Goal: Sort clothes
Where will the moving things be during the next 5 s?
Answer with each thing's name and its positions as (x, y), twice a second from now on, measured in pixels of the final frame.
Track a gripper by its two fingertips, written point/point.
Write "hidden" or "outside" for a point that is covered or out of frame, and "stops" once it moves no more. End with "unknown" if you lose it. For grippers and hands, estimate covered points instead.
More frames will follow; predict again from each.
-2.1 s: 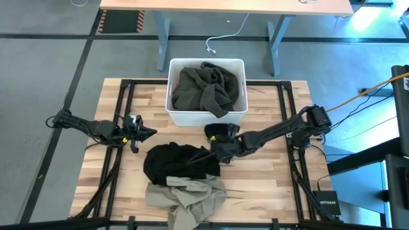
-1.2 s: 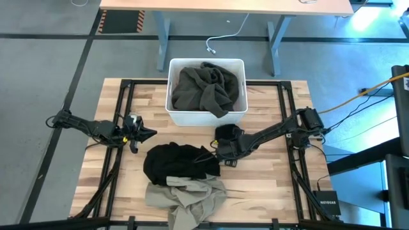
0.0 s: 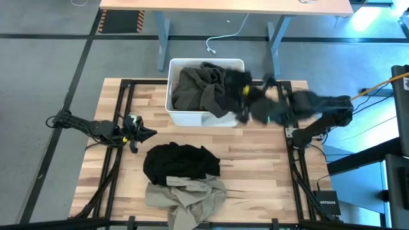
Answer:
robot's right gripper: (238, 91)/(238, 90) (229, 80)/(234, 74) (226, 82)/(234, 72) (225, 84)/(232, 75) (225, 84)/(232, 75) (225, 84)/(232, 75) (225, 84)/(232, 75) (216, 76)/(224, 67) (205, 94)/(210, 83) (203, 124)/(207, 113) (204, 155)/(204, 143)

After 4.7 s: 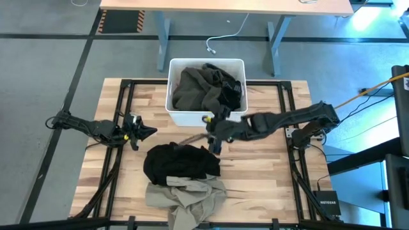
large black garment: (180, 163) (180, 163) (180, 163) (180, 163) (180, 158) (184, 148) (199, 120) (220, 75) (220, 90) (220, 97) (220, 98)
robot's right gripper: (202, 134)/(206, 122) (205, 162)/(204, 150) (205, 169)/(203, 158) (205, 172)/(203, 161) (204, 156)/(204, 154) (207, 140)/(207, 140) (202, 95)/(202, 95) outside (221, 29)/(221, 29) (213, 71)/(213, 70) (216, 71)/(222, 60)

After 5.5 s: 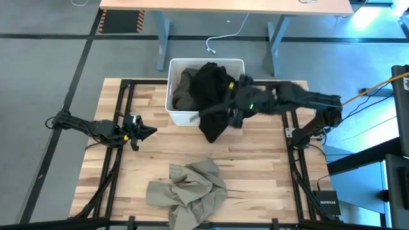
large black garment: (220, 100) (220, 100) (219, 100) (212, 82) (212, 83) (212, 85) (212, 86) (211, 86) stops
robot's right gripper: (221, 105)/(225, 91) (222, 144)/(223, 132) (220, 134)/(223, 124) (200, 85)/(208, 73) (206, 94)/(209, 83) (248, 93)/(255, 82) (251, 97)/(257, 86) (241, 83)/(241, 82) (207, 79)/(207, 79) (201, 97)/(201, 97) (200, 95)/(203, 92)

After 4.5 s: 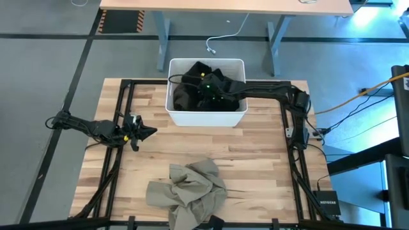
light grey garment: (190, 193) (190, 193) (190, 193) (190, 193) (190, 193) (190, 193) (190, 193) (190, 193) (188, 183) (188, 166) (192, 147)
robot's right gripper: (201, 97)/(201, 97) (200, 95)/(203, 92) (201, 83)/(206, 72) (220, 78)/(227, 66) (228, 92)/(233, 81) (218, 134)/(217, 121) (204, 185)/(202, 171) (200, 192)/(198, 179) (198, 173)/(197, 163) (203, 151)/(203, 150) (199, 139)/(200, 138)

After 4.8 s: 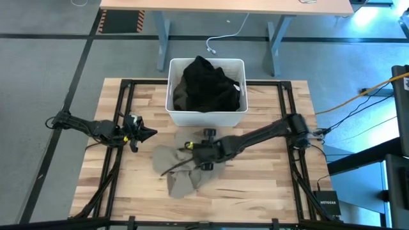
light grey garment: (189, 161) (196, 127) (203, 93) (208, 67) (207, 79) (207, 86) stops
robot's right gripper: (201, 147)/(201, 146) (200, 117)/(201, 116) (218, 42)/(219, 41) (218, 61)/(219, 60) (204, 96)/(204, 95) (205, 94)/(210, 85) (213, 105)/(217, 92) (223, 128)/(224, 121) (234, 132)/(234, 131) (245, 127)/(245, 127) (249, 126)/(249, 125)

